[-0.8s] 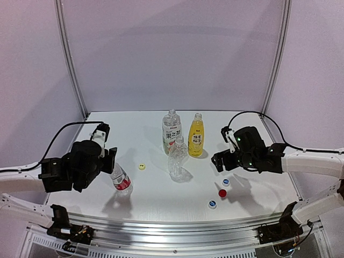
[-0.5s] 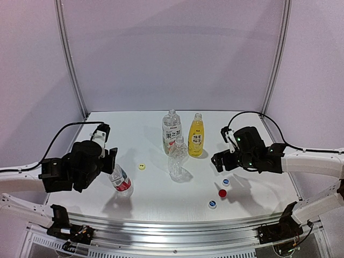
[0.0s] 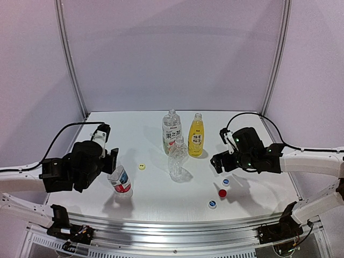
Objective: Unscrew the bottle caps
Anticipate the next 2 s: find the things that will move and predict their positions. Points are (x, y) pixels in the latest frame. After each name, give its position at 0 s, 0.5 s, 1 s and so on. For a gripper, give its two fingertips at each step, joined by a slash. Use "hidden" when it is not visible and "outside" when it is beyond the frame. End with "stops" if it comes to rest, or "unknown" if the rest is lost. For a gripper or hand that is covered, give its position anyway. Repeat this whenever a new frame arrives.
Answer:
left gripper: (117, 149)/(94, 149) (118, 148)/(92, 147) (110, 143)/(80, 144) (93, 142)/(63, 146) (84, 141)/(54, 145)
right gripper: (219, 173)/(211, 160) (218, 173)/(210, 161) (222, 168)/(215, 154) (233, 154)/(228, 137) (239, 146)/(233, 128)

